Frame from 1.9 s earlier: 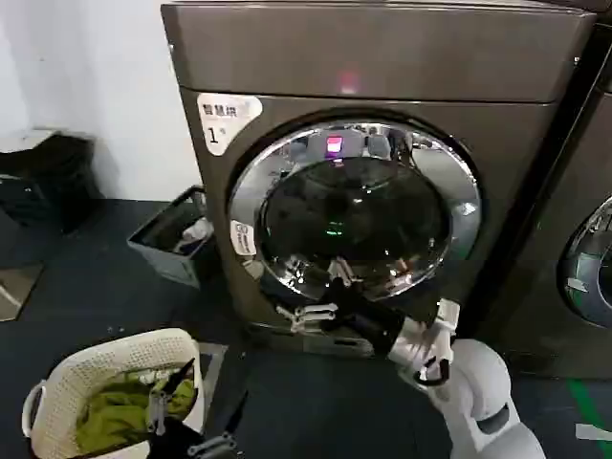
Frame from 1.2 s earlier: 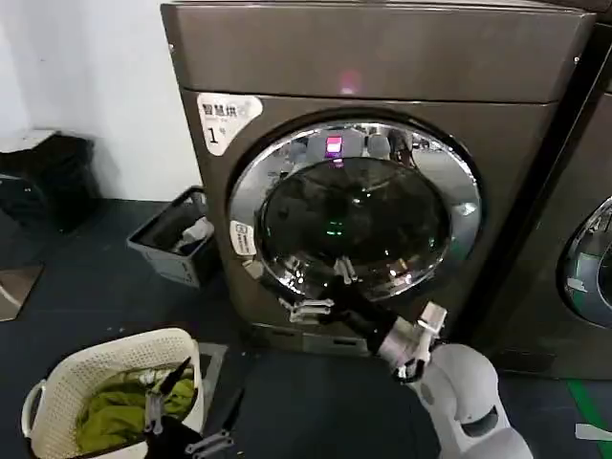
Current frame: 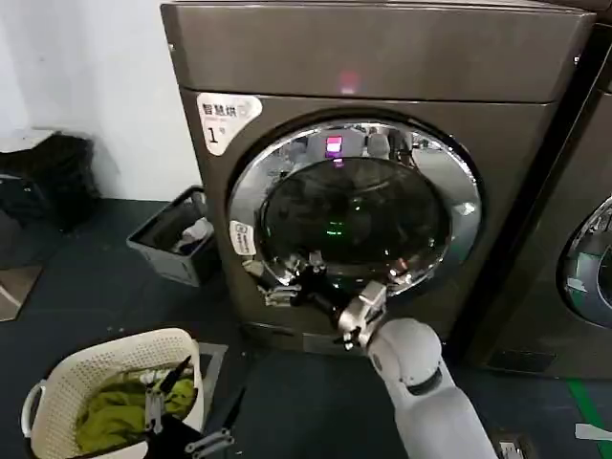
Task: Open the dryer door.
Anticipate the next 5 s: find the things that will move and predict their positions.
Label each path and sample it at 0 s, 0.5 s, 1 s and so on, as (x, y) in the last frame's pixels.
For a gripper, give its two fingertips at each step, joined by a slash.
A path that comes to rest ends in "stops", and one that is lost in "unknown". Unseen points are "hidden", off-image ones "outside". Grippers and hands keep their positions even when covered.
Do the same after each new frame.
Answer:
round chrome and glass dryer door: (355, 211) (355, 211) (355, 211) (355, 211) (355, 211) (353, 215) (350, 220) (348, 225) (347, 230) (345, 235) (347, 243)
left gripper: (190, 356)/(245, 386) (190, 356)/(245, 386) (191, 356)/(245, 386) (191, 356)/(246, 386) (192, 356)/(247, 386) (188, 355)/(242, 385) (184, 354)/(236, 384) (175, 349)/(226, 378) (150, 332)/(200, 358) (125, 314)/(174, 337) (116, 293)/(163, 313)
right gripper: (248, 273)/(293, 248) (240, 276)/(280, 246) (234, 274)/(272, 243) (228, 271)/(266, 239) (222, 268)/(259, 236) (216, 277)/(253, 242) (210, 288)/(248, 250) (206, 301)/(243, 258) (210, 317)/(244, 265) (213, 333)/(246, 273) (228, 355)/(253, 289)

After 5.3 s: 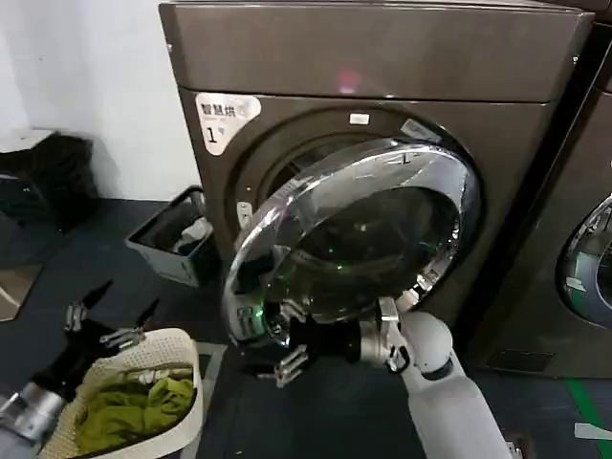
round chrome and glass dryer door: (349, 248) (353, 258) (354, 260) (354, 262) (355, 264) (356, 264) (363, 271) (370, 287) (387, 301) (404, 315) (436, 327)
left gripper: (112, 280)/(159, 298) (132, 265)/(177, 285) (154, 263)/(196, 287) (177, 262)/(216, 288) (199, 260)/(235, 290) (219, 260)/(252, 300) (247, 275)/(270, 324) (267, 290)/(283, 350) (289, 306)/(307, 366) (312, 323)/(330, 381) (343, 338)/(352, 399)
right gripper: (238, 369)/(258, 299) (253, 404)/(265, 328) (275, 409)/(285, 334) (297, 415)/(304, 341) (318, 421)/(324, 347) (388, 389)/(398, 335) (458, 369)/(479, 325) (541, 371)/(551, 330) outside outside outside

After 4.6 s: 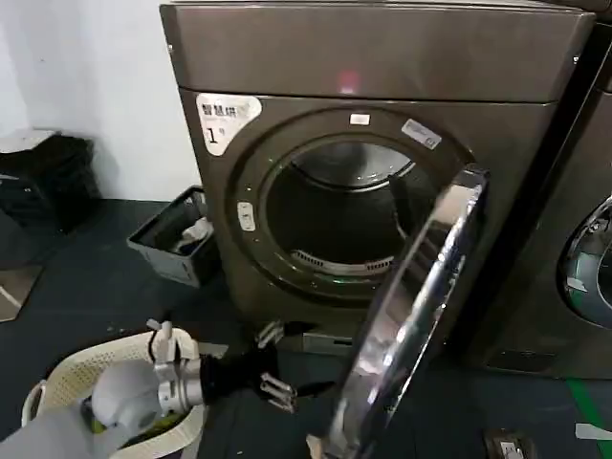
round chrome and glass dryer door: (407, 317) (443, 330) (458, 334) (477, 337) (506, 337) (534, 336) (552, 333) (564, 327) (572, 321) (578, 313) (582, 305)
left gripper: (317, 326)/(335, 384) (350, 341)/(357, 403) (369, 339)/(384, 401) (402, 327)/(417, 385) (438, 324)/(455, 385) (471, 324)/(491, 388) (494, 334)/(517, 399) (514, 338)/(537, 402) (535, 337)/(559, 401) (548, 334)/(572, 397) (554, 326)/(578, 388)

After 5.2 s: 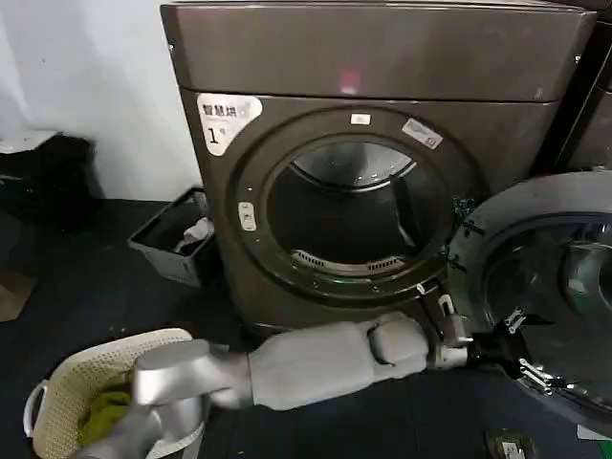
round chrome and glass dryer door: (583, 302) (584, 294) (584, 288) (583, 282) (583, 283) (583, 288) stops
left gripper: (556, 322)/(580, 384) (562, 317)/(588, 376) (559, 312)/(585, 371) (557, 307)/(582, 365) (535, 304)/(559, 363) (501, 303)/(524, 363) (434, 293)/(453, 356) (356, 296)/(366, 354) (277, 317)/(282, 372) (201, 331)/(201, 386) (144, 344)/(139, 401)

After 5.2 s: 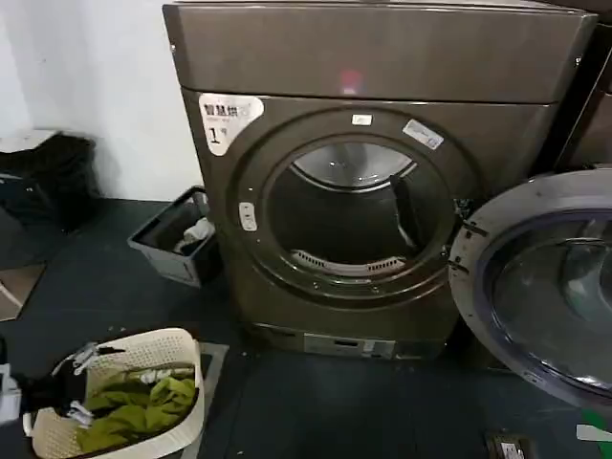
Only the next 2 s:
left gripper: (126, 351)/(119, 408) (98, 365)/(91, 420) (73, 372)/(61, 428) (64, 378)/(49, 435) (61, 379)/(46, 436)

